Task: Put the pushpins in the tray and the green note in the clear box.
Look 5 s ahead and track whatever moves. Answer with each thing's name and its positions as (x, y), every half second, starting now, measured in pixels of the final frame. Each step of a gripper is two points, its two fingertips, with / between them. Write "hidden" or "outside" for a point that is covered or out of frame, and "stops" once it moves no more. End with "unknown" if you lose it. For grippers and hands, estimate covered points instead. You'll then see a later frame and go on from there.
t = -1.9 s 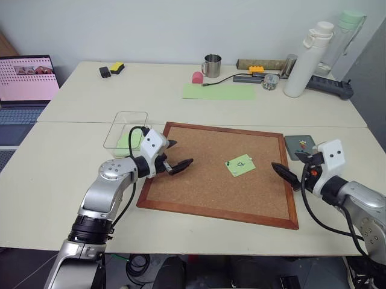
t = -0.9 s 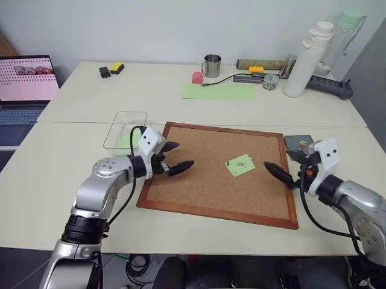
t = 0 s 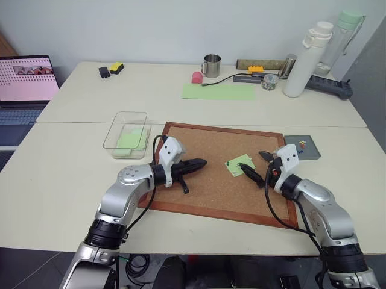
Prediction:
clear pushpin: (250, 158) (250, 158) hidden hidden hidden hidden (303, 149) stops
left gripper: (206, 161)/(207, 162) (207, 171)/(208, 172) (207, 171)/(208, 172) (207, 171)/(208, 172) (207, 171)/(208, 172) (206, 171)/(207, 172) (205, 173)/(206, 175) stops
right gripper: (239, 163)/(259, 152) (236, 163)/(255, 153) (241, 158)/(252, 152) (246, 152)/(249, 151) (279, 141)/(281, 139) (306, 141)/(308, 139) (302, 137)/(319, 135) (244, 167)/(256, 158) (227, 174)/(236, 164) (229, 172)/(232, 169) (253, 161)/(257, 159)

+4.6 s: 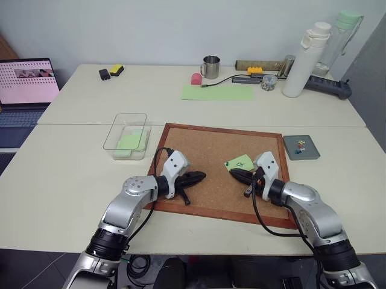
green paper note: (239, 166) (239, 166) (239, 166) (239, 166) (239, 166) (239, 166) (239, 164) (238, 155) (236, 146) (231, 144) (227, 144)
left gripper: (206, 174)/(207, 175) (205, 174)/(206, 175) (205, 175)/(206, 176) (204, 175)/(205, 176) (204, 175)/(206, 176) (204, 175)/(205, 177) (205, 174)/(207, 176) (209, 166)/(217, 169) (214, 157)/(227, 162) (222, 154)/(229, 158) (222, 153)/(224, 156)
right gripper: (229, 172)/(231, 170) (258, 159)/(263, 157) (287, 146)/(296, 144) (293, 137)/(306, 134) (233, 159)/(243, 150) (220, 166)/(227, 159) (221, 160)/(223, 158) (219, 151)/(221, 149) (217, 142)/(219, 139) (211, 142)/(213, 139) (208, 143)/(210, 140)

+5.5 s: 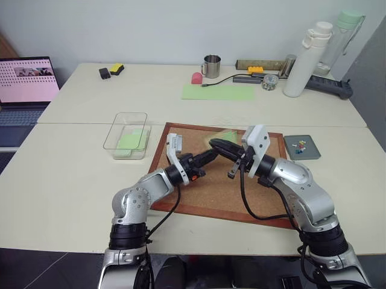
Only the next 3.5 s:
green paper note: (223, 142) (210, 148) (246, 156) (249, 157) (233, 133) (108, 111) (127, 135) (134, 136)
left gripper: (217, 151)/(218, 153) (209, 154)/(209, 155) (236, 159)/(238, 161) (239, 160)/(240, 162) (225, 138)/(226, 141) (109, 120)/(110, 121) (122, 129)/(132, 134) (130, 120)/(151, 130)
right gripper: (209, 143)/(210, 140) (234, 134)/(236, 132) (294, 139)/(296, 137) (299, 141)/(309, 140) (282, 137)/(297, 128) (226, 141)/(235, 123) (231, 144)/(239, 126) (239, 146)/(248, 129)

